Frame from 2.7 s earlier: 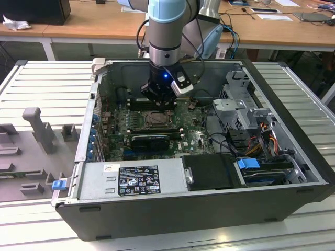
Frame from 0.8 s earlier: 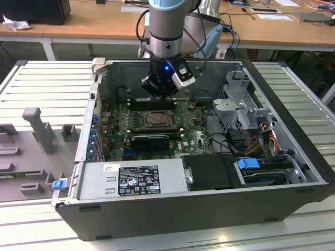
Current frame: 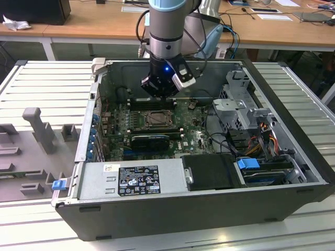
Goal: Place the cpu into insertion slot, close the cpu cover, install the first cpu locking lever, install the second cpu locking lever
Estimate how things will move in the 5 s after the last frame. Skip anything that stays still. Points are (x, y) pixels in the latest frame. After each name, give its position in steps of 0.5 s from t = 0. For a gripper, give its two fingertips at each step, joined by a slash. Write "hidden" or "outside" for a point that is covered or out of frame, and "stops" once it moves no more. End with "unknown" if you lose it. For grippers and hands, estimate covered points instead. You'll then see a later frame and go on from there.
gripper: (163, 111)/(163, 111) (163, 112)/(163, 112) (163, 110)/(163, 110) (163, 106)/(163, 106) (164, 109)/(164, 109) (165, 114)/(164, 114) (165, 119)/(165, 119) (166, 124)/(166, 124) stops

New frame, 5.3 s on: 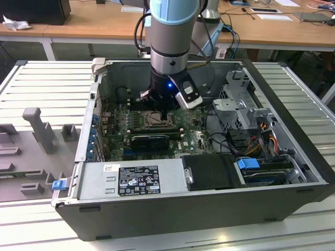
gripper: (165, 126)/(165, 126) (164, 127)/(164, 127) (161, 128)/(161, 128) (155, 130)/(154, 130) (154, 131)/(154, 131) (153, 132)/(153, 132) (152, 134)/(152, 134) (149, 135)/(149, 135) (147, 135)/(147, 135) stops

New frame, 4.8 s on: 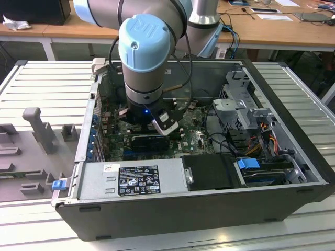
gripper: (145, 134)/(145, 134) (145, 133)/(145, 133) (145, 132)/(144, 132) (144, 125)/(144, 125) (145, 123)/(145, 123) (154, 122)/(154, 122) (157, 123)/(156, 123) (157, 127)/(157, 127) (151, 130)/(151, 130) (151, 134)/(151, 134) (146, 136)/(146, 136)

